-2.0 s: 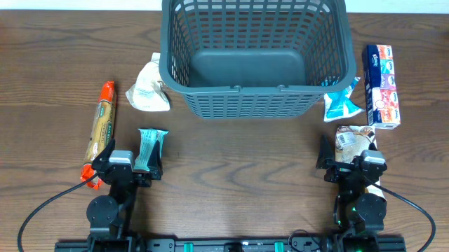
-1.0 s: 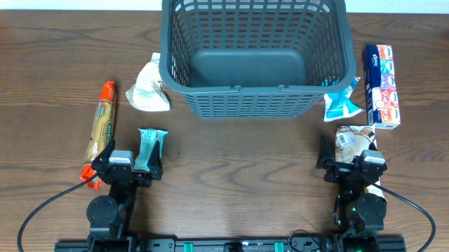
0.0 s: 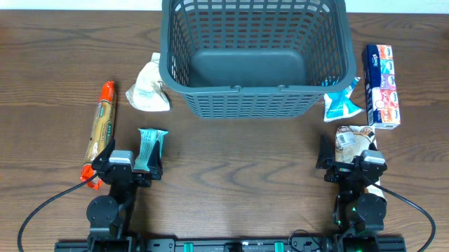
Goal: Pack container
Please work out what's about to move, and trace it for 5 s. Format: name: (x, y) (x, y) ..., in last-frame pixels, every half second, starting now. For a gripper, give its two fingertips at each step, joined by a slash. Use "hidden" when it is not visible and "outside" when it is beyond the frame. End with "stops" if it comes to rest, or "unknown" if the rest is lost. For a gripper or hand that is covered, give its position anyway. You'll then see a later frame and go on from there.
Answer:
robot's right gripper: (330, 138)/(367, 144) (324, 139)/(360, 142) (344, 130)/(386, 137) (354, 146)/(400, 146) (362, 141)/(407, 139) (362, 133)/(403, 129) (343, 144)/(378, 139) (340, 146)/(371, 136) (342, 143)/(373, 136) (339, 154)/(370, 150) (340, 155)/(373, 152)

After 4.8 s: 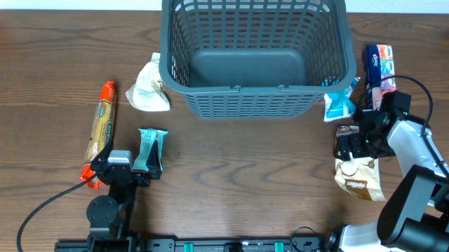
cream and brown pouch: (358, 163) (358, 163) (358, 163) (357, 163) (356, 162) (361, 160) (361, 163) (374, 145) (387, 99) (371, 60) (335, 62)
robot's right gripper: (342, 153)/(374, 150) (337, 155)/(369, 153) (335, 152)/(367, 152) (337, 153)/(369, 157) (344, 152)/(362, 154) (357, 151)/(357, 151) (358, 152)/(358, 152) (374, 141)/(374, 141) (416, 75)/(416, 75) (343, 16)/(343, 16) (273, 16)/(273, 16)

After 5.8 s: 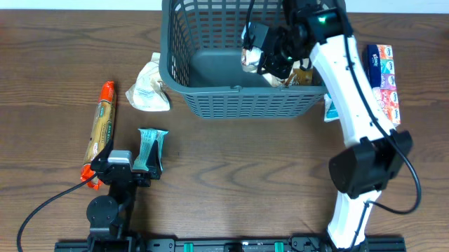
cream and brown pouch: (276, 64) (270, 73) (264, 82) stops
robot's right gripper: (261, 65)/(261, 65) (253, 84)/(265, 57) (257, 62)/(276, 32) (378, 15)/(434, 10) (416, 52)/outside (395, 76)/(430, 82) (378, 75)/(409, 75) (385, 74)/(418, 74) (368, 84)/(398, 85) (362, 85)/(384, 86) (365, 86)/(380, 87)

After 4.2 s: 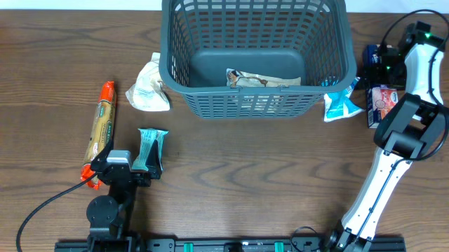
Kleenex tissue multipack: (382, 87) (376, 87) (380, 82) (394, 62) (368, 38) (323, 19) (274, 19) (263, 35) (254, 45) (244, 56) (240, 60)
robot's right gripper: (361, 86)/(390, 88) (365, 85)/(380, 86) (365, 86)/(380, 87) (382, 58)/(399, 59) (382, 4)/outside (288, 11)/outside (264, 25)/(269, 6) (256, 57)/(259, 43) (251, 68)/(257, 42) (258, 53)/(269, 19) (400, 8)/outside

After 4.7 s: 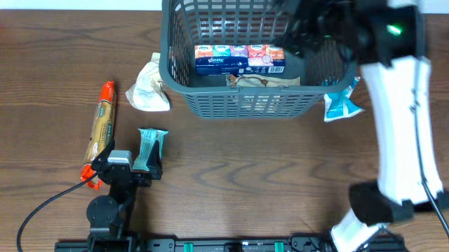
robot's right gripper: (283, 29)/outside (420, 33)/outside (364, 64)/(402, 66) (356, 70)/(391, 68) (345, 88)/(376, 86) (347, 94)/(379, 96) (338, 86)/(370, 87) (329, 93)/(359, 93) (327, 95)/(356, 96) (328, 93)/(357, 96) (326, 99)/(354, 102)

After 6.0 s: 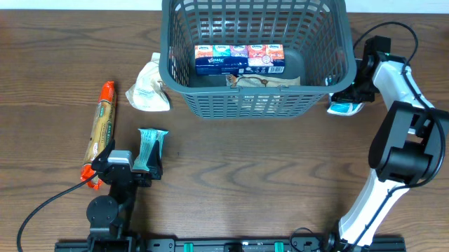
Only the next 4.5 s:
blue and white packet: (344, 92) (346, 68) (347, 45) (305, 35) (258, 40) (255, 59) (255, 77) (256, 80) stops
robot's right gripper: (342, 99)/(342, 99) (384, 67)/(384, 67) (391, 23)/(392, 23) (289, 31)/(290, 30) (256, 43)/(256, 42) (258, 64)/(258, 63) (256, 83)/(258, 79) (252, 87)/(263, 59) (288, 31)/outside (448, 20)/outside

